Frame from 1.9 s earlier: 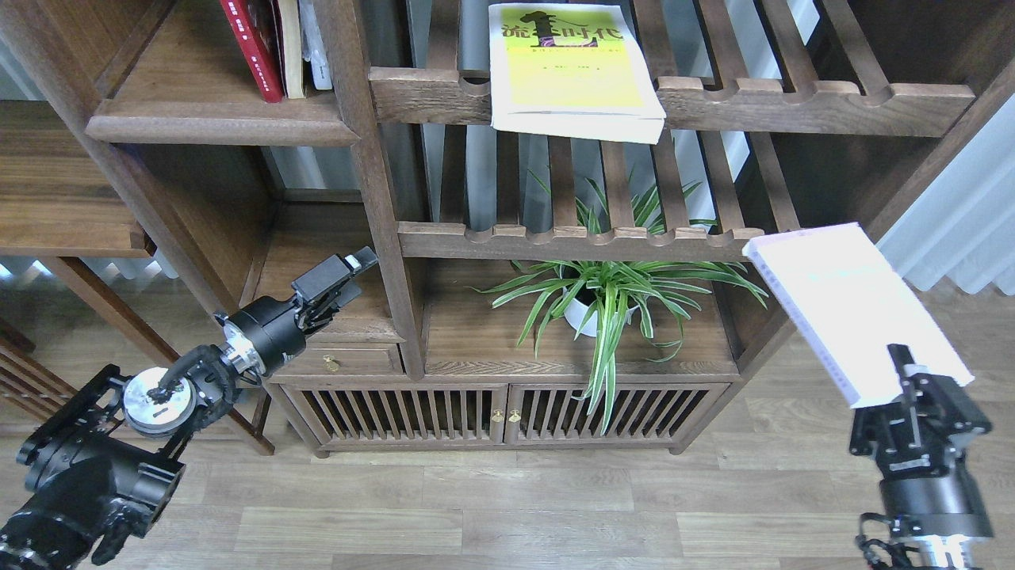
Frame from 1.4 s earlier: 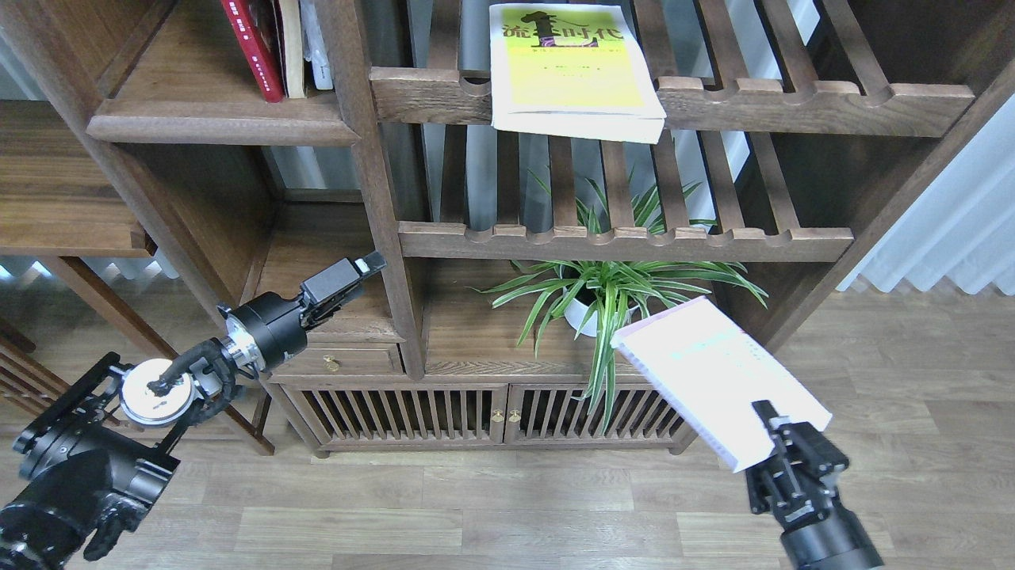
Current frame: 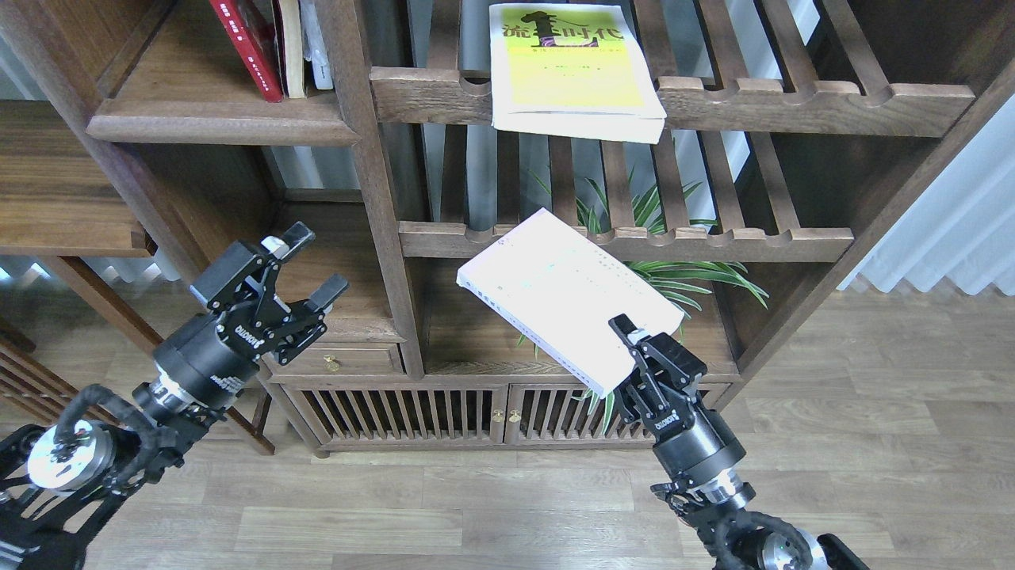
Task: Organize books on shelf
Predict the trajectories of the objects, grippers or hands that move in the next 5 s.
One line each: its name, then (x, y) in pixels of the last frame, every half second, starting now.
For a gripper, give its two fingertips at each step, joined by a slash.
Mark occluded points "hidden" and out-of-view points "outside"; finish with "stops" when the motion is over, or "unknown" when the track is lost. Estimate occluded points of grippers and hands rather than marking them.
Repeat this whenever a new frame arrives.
white book: (569, 301) (536, 304) (521, 312) (508, 321) (503, 332) (499, 339) (500, 344) (492, 337) (385, 324) (220, 245) (136, 133)
red book: (247, 43) (182, 49) (189, 54) stops
robot's left gripper: (313, 237)/(365, 284) (342, 279)/(388, 328) (383, 289)/(429, 338) (399, 309)/(442, 359) (446, 307)/(481, 345) (471, 324)/(475, 328) (475, 331)/(477, 332) (465, 322)/(466, 324) (355, 310)/(356, 312) (168, 214)/(169, 215) (55, 66)/(57, 68)
robot's right gripper: (606, 321)/(603, 322) (563, 326)/(559, 327) (550, 337)/(546, 339) (549, 338)/(546, 340) (541, 346)/(537, 349) (540, 360)/(536, 362) (563, 354)/(517, 384) (596, 346)/(537, 384) (626, 354)/(566, 386) (604, 355)/(545, 391) (602, 358)/(543, 394)

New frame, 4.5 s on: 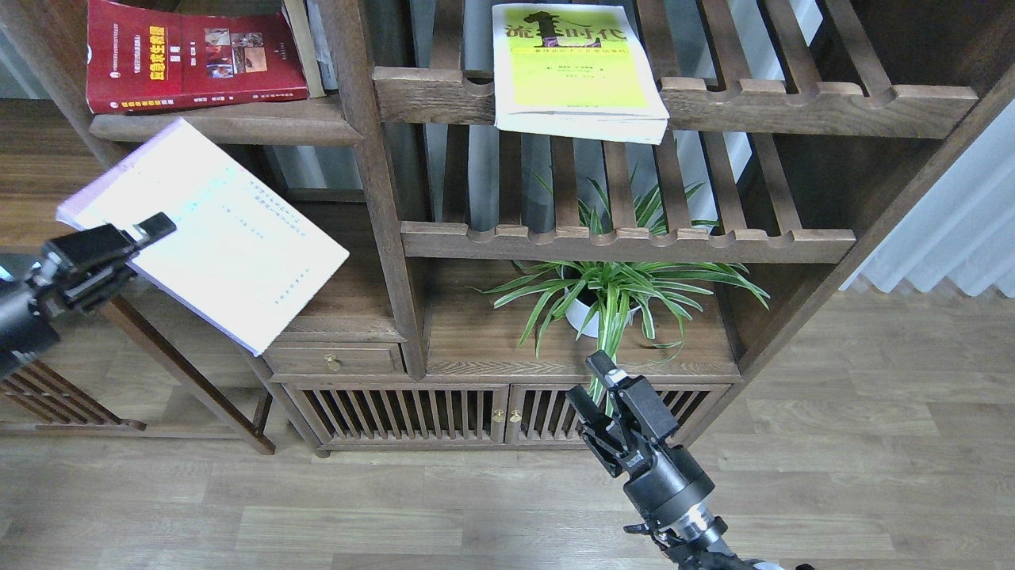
white book: (203, 233) (129, 122) (86, 46) (79, 20) (141, 12) (206, 8) (232, 6) (247, 9) (247, 17) stops
robot's left gripper: (158, 207)/(160, 208) (48, 53)/(51, 55) outside outside outside outside outside outside outside outside outside
robot's right gripper: (602, 355)/(544, 392) (602, 358)/(543, 394) (602, 351)/(543, 387) (604, 343)/(544, 379) (604, 328)/(545, 365) (599, 328)/(540, 365) stops

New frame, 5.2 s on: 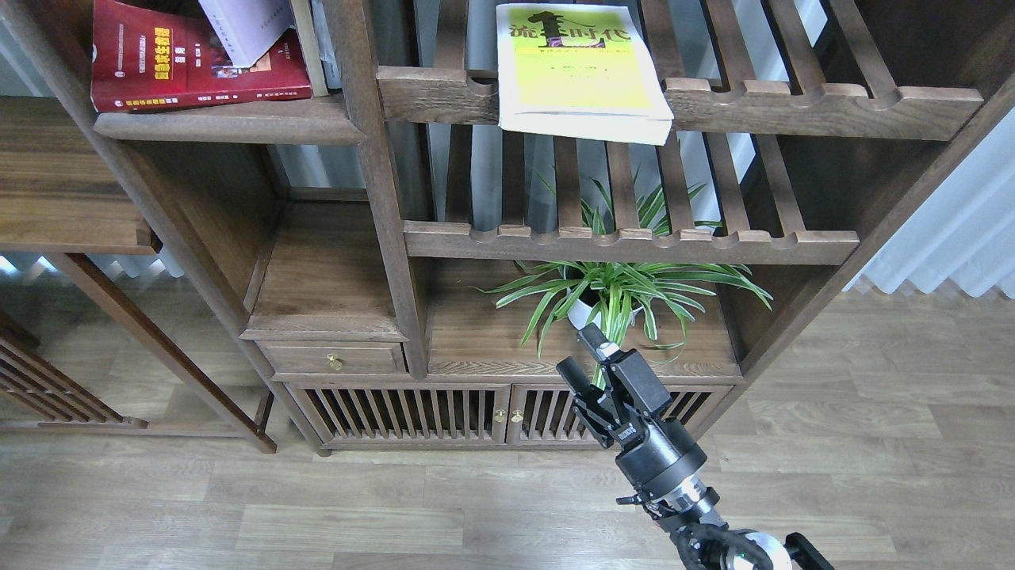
white book: (244, 19) (224, 14) stops
yellow-green book: (580, 71) (577, 71) (577, 71) (577, 71) (576, 71) (560, 77) (593, 205) (524, 402) (453, 442) (439, 464) (409, 472)
robot's left gripper: outside (99, 60)/(169, 149) (44, 108)/(118, 187) (34, 112)/(108, 190) (26, 106)/(102, 184) (16, 100)/(95, 179) (64, 178)/(133, 242) (277, 357)/(330, 392) (352, 424)/(397, 466) (420, 439)/(432, 450) (438, 445)/(438, 445)
robot's right gripper: (599, 323)/(539, 360) (600, 253)/(534, 292) (545, 212)/(478, 257) (565, 125)/(493, 166) (599, 92)/(563, 107) (584, 93)/(580, 94) (647, 346)/(644, 348) (549, 413)/(545, 416) (475, 449)/(471, 453) (447, 476)/(444, 480) (458, 484)/(434, 511)

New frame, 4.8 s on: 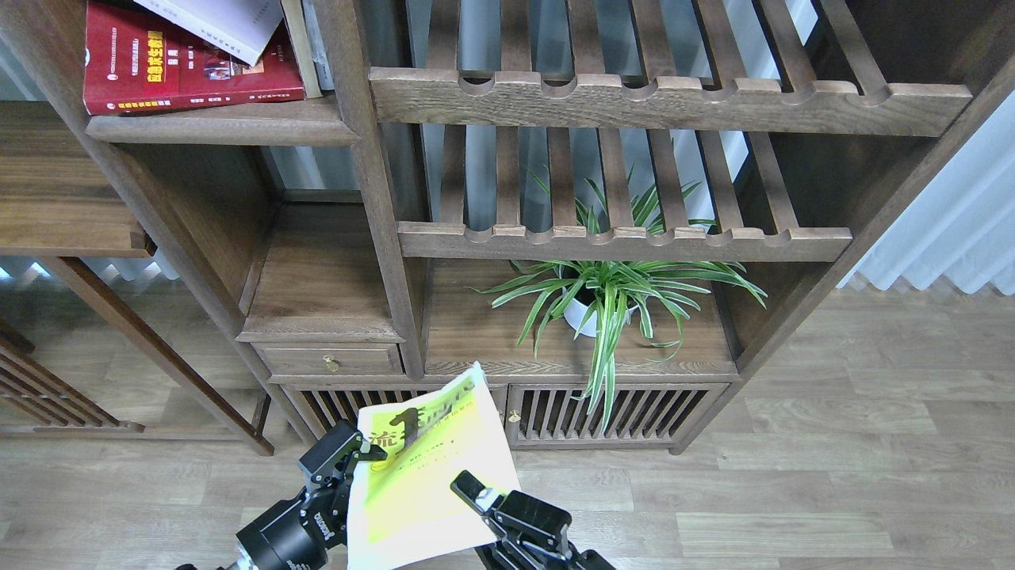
yellow-green book: (431, 475) (361, 454) (230, 414) (75, 172) (67, 37) (135, 3) hidden (203, 2) (223, 4) (244, 10) (260, 20)
robot's left gripper: (435, 442)/(435, 442) (388, 451)/(388, 451) (190, 391)/(190, 391) outside outside outside outside outside outside outside outside
robot's right gripper: (444, 490)/(441, 494) (514, 440)/(461, 500) (594, 412)/(545, 460) (583, 392)/(533, 441) (582, 391)/(533, 439) (586, 384)/(536, 432) (580, 378)/(530, 427) stops

